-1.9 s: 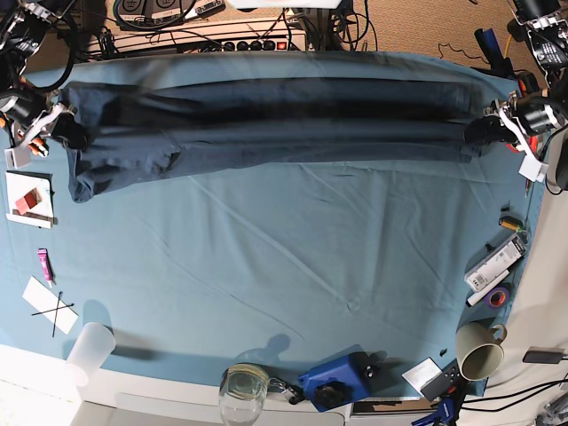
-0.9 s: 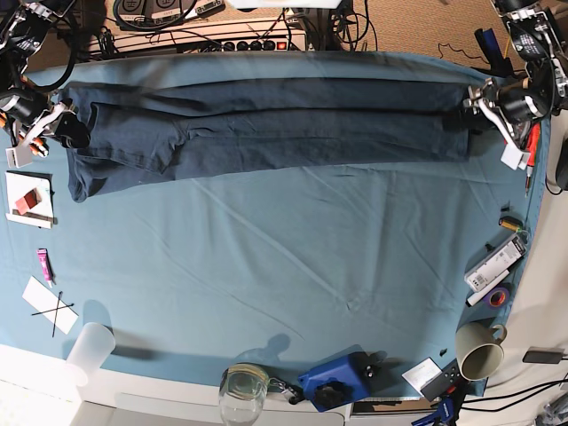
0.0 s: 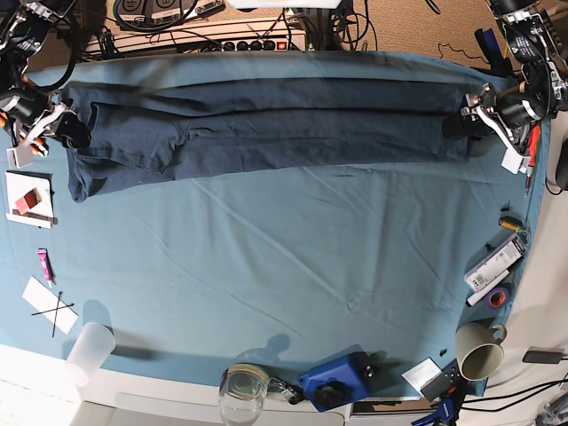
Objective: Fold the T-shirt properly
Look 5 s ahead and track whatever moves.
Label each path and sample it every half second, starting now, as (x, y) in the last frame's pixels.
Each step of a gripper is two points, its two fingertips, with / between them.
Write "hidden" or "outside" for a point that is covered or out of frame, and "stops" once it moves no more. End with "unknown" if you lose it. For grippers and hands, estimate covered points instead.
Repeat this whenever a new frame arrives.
dark blue T-shirt: (260, 129) (260, 129) (260, 129) (260, 128) (260, 127) (267, 126) (277, 130) (268, 131) (251, 131) (236, 130) (228, 130)
robot's left gripper: (469, 138)/(450, 139) (468, 146)/(449, 146) (464, 147)/(444, 144) (456, 142)/(453, 141) (455, 139)/(452, 138) (474, 144)/(471, 143) (481, 166)/(478, 165) (448, 153)/(445, 151) (380, 150)/(377, 148) (296, 160)/(293, 157) (260, 158)/(256, 155)
robot's right gripper: (91, 136)/(85, 137) (93, 136)/(87, 136) (92, 136)/(86, 136) (90, 137)/(84, 138) (87, 145)/(81, 146) (83, 153)/(76, 153) (82, 152)/(76, 152) (76, 152)/(70, 152) stops

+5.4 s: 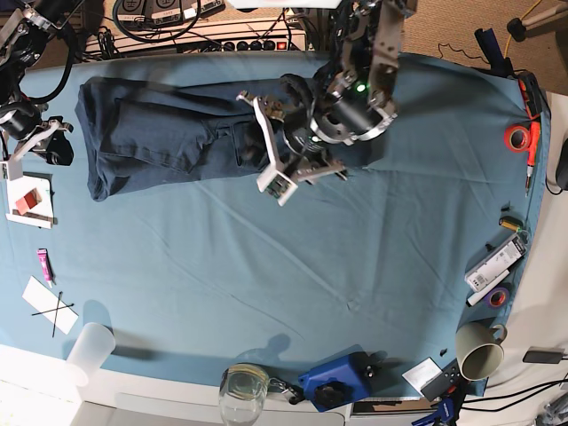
dark blue T-shirt: (225, 130) (225, 130) (225, 130) (225, 130) (225, 130) (225, 130) (225, 130) (224, 130) (218, 130) (201, 134) (183, 138)
robot's left gripper: (266, 172)/(243, 154) (313, 162)/(312, 162) (290, 118)/(289, 117) (278, 138)/(277, 137) (277, 110)/(276, 109) (266, 124)/(265, 124) (274, 116)/(273, 115) stops
robot's right gripper: (75, 154)/(68, 154) (75, 155)/(68, 155) (73, 157)/(67, 158) (73, 158)/(67, 158) (73, 160)/(66, 160) (67, 167)/(60, 167) (77, 156)/(57, 156) (82, 159)/(73, 153) (123, 151)/(115, 147) (128, 140)/(127, 139) (111, 143)/(110, 142)

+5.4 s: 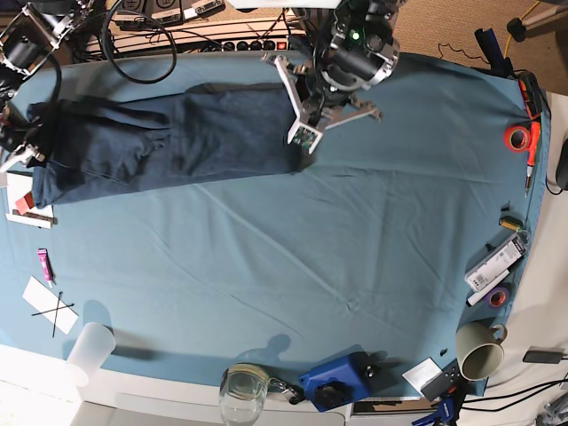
dark blue T-shirt: (169, 141) (166, 152) (194, 145) (217, 137) (223, 140) (221, 137) stops
robot's left gripper: (298, 115)/(297, 115) (372, 132)/(371, 132) (428, 124)/(427, 124) (460, 121)/(459, 121) (455, 124)/(454, 124) (455, 122)/(454, 122) (454, 118)/(453, 118) (449, 118)/(447, 118) (446, 119)/(445, 119) (447, 124)/(446, 124) (488, 117)/(486, 117)
robot's right gripper: (67, 164)/(67, 163) (67, 189)/(66, 189) (131, 180)/(129, 181) (205, 157)/(203, 159) (245, 143)/(235, 153) (227, 200)/(215, 211) (150, 211)/(137, 218) (168, 136)/(165, 137) (163, 160)/(161, 162) (198, 169)/(198, 170) (175, 174)/(175, 175)

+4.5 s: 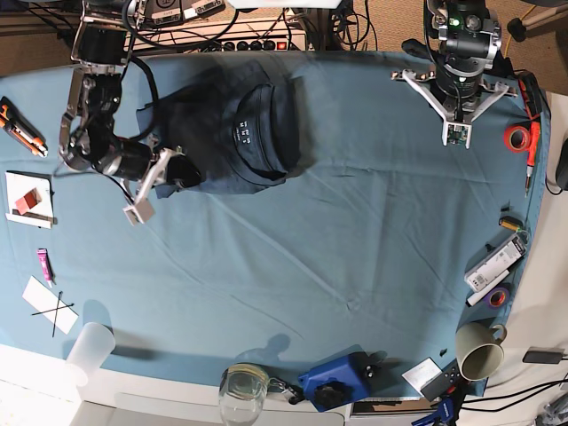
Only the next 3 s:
robot's left gripper: (447, 124)/(446, 124) (488, 117)/(486, 117) (487, 65)/(486, 65) (470, 6)/(469, 5) outside outside (413, 4)/(413, 4)
robot's right gripper: (198, 169)/(198, 170) (175, 174)/(175, 175) (189, 64)/(188, 64) outside outside outside (197, 10)/(197, 10)

